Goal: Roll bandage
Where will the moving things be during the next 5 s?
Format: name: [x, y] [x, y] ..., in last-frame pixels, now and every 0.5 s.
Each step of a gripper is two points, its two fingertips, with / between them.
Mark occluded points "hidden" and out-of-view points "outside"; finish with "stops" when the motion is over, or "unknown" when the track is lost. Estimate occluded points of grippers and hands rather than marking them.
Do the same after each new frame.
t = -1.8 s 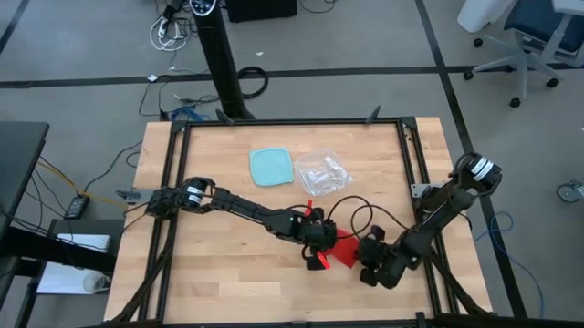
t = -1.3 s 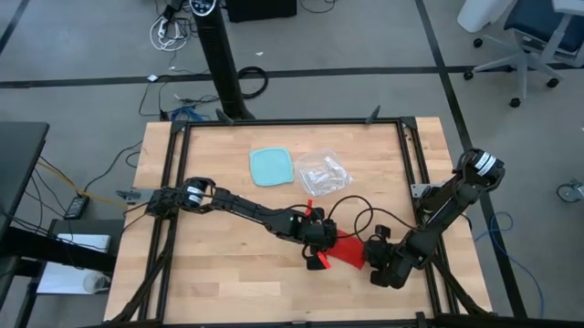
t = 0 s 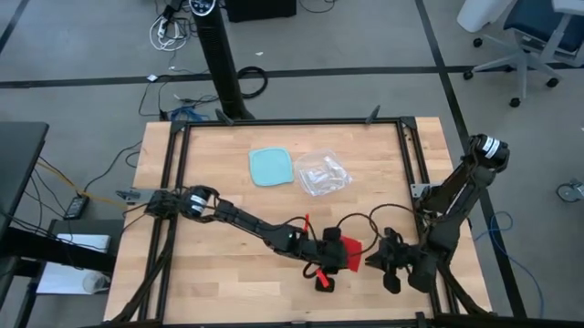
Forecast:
red bandage: [345, 252] [345, 253] [345, 253] [346, 255] [346, 256] [349, 261] [351, 264] [351, 268] stops
robot's left gripper: [349, 261]/[348, 266] [331, 248]/[331, 252] [340, 259]/[340, 263] [345, 264]/[344, 269] [339, 251]/[338, 256] [353, 268]/[352, 273] [351, 264]/[350, 269] [341, 265]/[340, 269] [352, 270]/[351, 275] [351, 274]/[350, 279] [369, 316]/[367, 322]

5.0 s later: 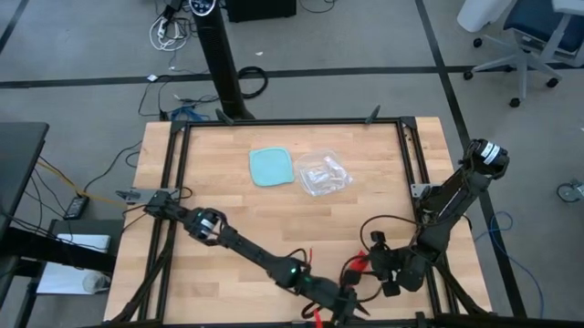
robot's left gripper: [369, 316]/[367, 322] [354, 283]/[355, 288] [362, 296]/[363, 302] [342, 275]/[343, 280] [311, 228]/[313, 232] [308, 203]/[310, 208] [307, 188]/[310, 196] [310, 185]/[313, 194] stops
robot's right gripper: [362, 273]/[360, 263] [369, 265]/[367, 256] [372, 262]/[370, 253] [373, 262]/[371, 253] [356, 235]/[356, 226] [338, 206]/[338, 197] [334, 196]/[334, 189] [332, 192]/[332, 185] [331, 190]/[331, 183] [332, 188]/[331, 183] [329, 192]/[329, 185]

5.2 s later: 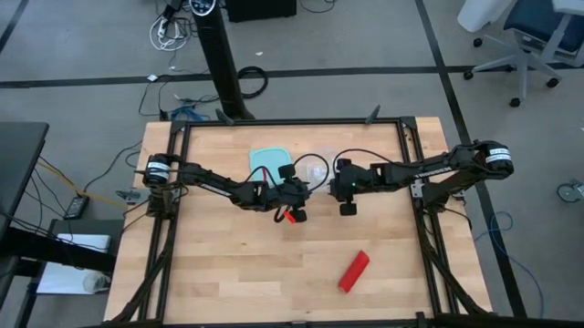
clear zip bag: [322, 173] [322, 173] [322, 173] [321, 170] [317, 168] [315, 173] [314, 176] [313, 178] [311, 179] [310, 180] [316, 181]
robot's left gripper: [309, 183]/[311, 191] [309, 183]/[311, 191] [309, 183]/[312, 191] [308, 176]/[310, 185] [304, 165]/[308, 174] [303, 171]/[307, 181] [303, 176]/[303, 176] [297, 184]/[297, 184] [299, 189]/[299, 189] [302, 185]/[303, 188] [312, 181]/[314, 192]
robot's right gripper: [329, 194]/[328, 185] [330, 191]/[330, 184] [333, 189]/[333, 185] [333, 178]/[333, 178] [332, 160]/[332, 160] [331, 170]/[331, 170] [330, 178]/[330, 178] [329, 187]/[330, 179] [315, 190]/[315, 181] [314, 186]/[314, 186] [330, 183]/[330, 183]

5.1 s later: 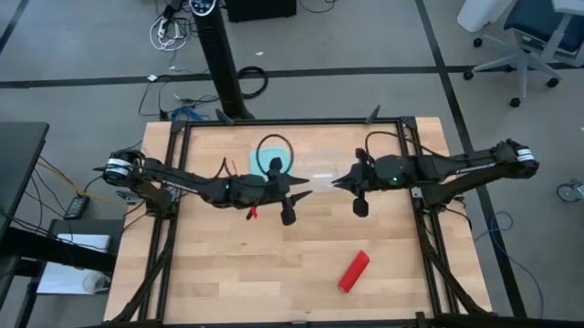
robot's left gripper: [309, 182]/[312, 192] [303, 180]/[306, 190] [301, 182]/[304, 192] [299, 179]/[302, 186] [300, 184]/[300, 184] [294, 173]/[294, 173] [298, 179]/[298, 179] [296, 193]/[296, 193] [296, 193]/[296, 193] [299, 183]/[300, 191] [307, 180]/[309, 192]
robot's right gripper: [332, 184]/[332, 184] [329, 183]/[329, 183] [333, 182]/[333, 182] [334, 184]/[334, 184] [336, 185]/[337, 181] [347, 174]/[348, 166] [345, 174]/[345, 165] [344, 187]/[344, 179] [334, 188]/[334, 184] stops

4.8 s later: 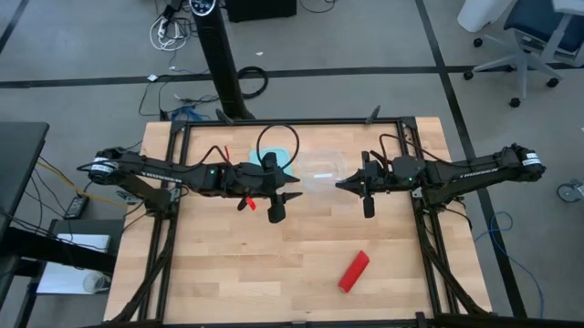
robot's left gripper: [300, 180]/[302, 192] [319, 178]/[321, 189] [327, 183]/[328, 194] [327, 183]/[329, 194] [329, 192]/[329, 193] [329, 188]/[329, 192] [330, 188]/[330, 194] [329, 187]/[330, 191] [329, 188]/[329, 189] stops
robot's right gripper: [336, 184]/[336, 184] [331, 191]/[331, 191] [328, 195]/[328, 195] [325, 195]/[325, 195] [325, 195]/[325, 195] [325, 195]/[325, 195] [325, 194]/[325, 194] [325, 194]/[325, 194] [325, 194]/[325, 193] [331, 193]/[331, 188] [327, 192]/[327, 190]

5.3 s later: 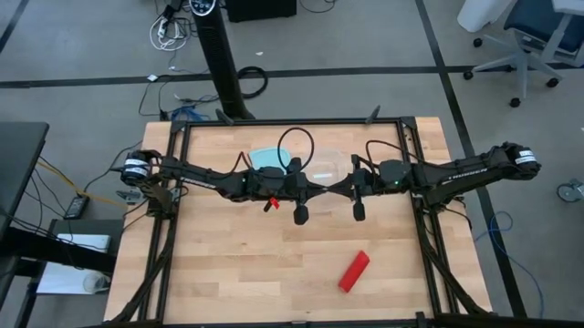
robot's left gripper: [326, 190]/[326, 190] [323, 192]/[323, 192] [316, 197]/[316, 197] [316, 197]/[316, 197] [320, 194]/[320, 194] [322, 191]/[322, 191] [321, 193]/[321, 193] [315, 199]/[315, 199] [307, 207]/[307, 207] [301, 212]/[301, 212] [302, 210]/[302, 211]

